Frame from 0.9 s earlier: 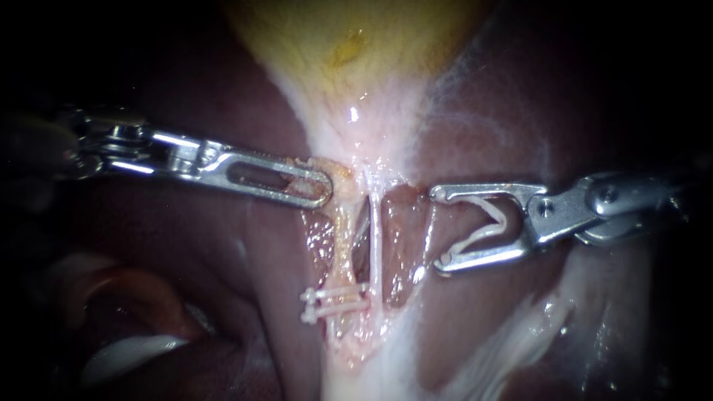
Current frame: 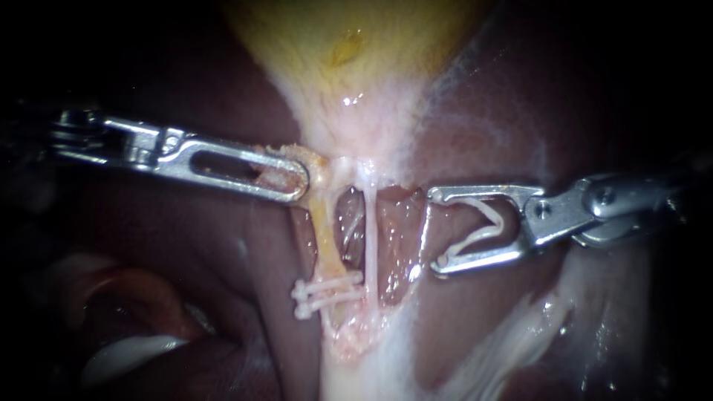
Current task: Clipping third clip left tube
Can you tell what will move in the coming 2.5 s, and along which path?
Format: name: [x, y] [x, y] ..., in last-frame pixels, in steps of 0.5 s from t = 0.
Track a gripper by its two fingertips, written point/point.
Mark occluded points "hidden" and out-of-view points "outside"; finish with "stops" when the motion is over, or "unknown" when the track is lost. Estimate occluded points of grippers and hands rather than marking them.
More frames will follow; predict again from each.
white surgical clip: [471, 228] [429, 239] [384, 252] [339, 266] [328, 249] [330, 239]
right gripper: [428, 195]/[432, 267] [386, 208]/[390, 278] [342, 224]/[346, 290] [299, 241]/[303, 303] [287, 224]/[294, 285] [286, 228]/[293, 254]

